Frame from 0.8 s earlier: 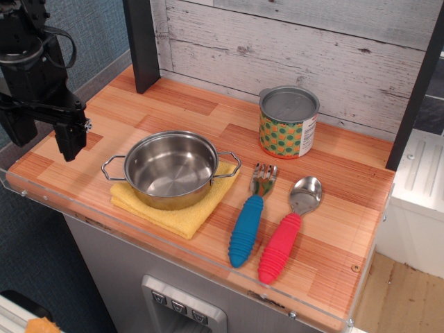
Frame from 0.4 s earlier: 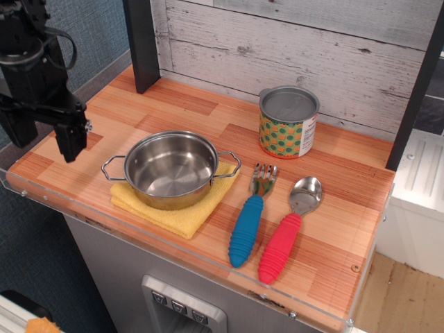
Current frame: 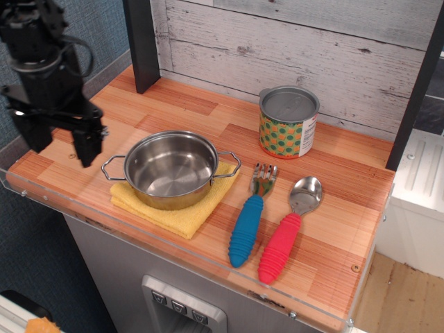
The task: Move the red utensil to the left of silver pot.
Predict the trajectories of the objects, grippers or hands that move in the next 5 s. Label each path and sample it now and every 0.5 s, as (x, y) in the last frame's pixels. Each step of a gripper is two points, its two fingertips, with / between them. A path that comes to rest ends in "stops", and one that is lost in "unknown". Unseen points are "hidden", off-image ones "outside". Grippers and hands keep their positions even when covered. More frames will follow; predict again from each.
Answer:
red-handled spoon: (289, 230) (289, 230) (289, 230) (289, 230) (289, 230) (289, 230) (290, 230) (297, 233) (294, 235) (273, 208) (208, 160)
black robot gripper: (40, 149)/(87, 165) (96, 132)/(142, 151) (159, 143)/(207, 162) (222, 161)/(276, 178) (266, 185)/(321, 205) (277, 207)/(331, 230) (281, 219)/(333, 244) (292, 223)/(325, 241) (292, 224)/(314, 236) (272, 195)/(292, 204) (207, 148)/(226, 155)

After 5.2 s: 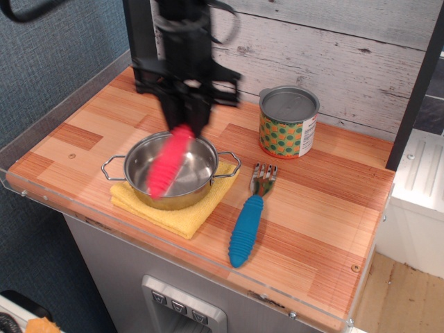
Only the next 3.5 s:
red-handled spoon: (178, 142) (120, 118) (94, 120) (100, 134) (106, 147) (109, 153) stops
black robot gripper: (178, 130)/(196, 136) (122, 107)/(139, 114) (94, 112)/(112, 119) (99, 124)/(116, 132) (104, 137)/(120, 145) (102, 136)/(125, 147) (96, 128)/(130, 141) (91, 121)/(133, 137)

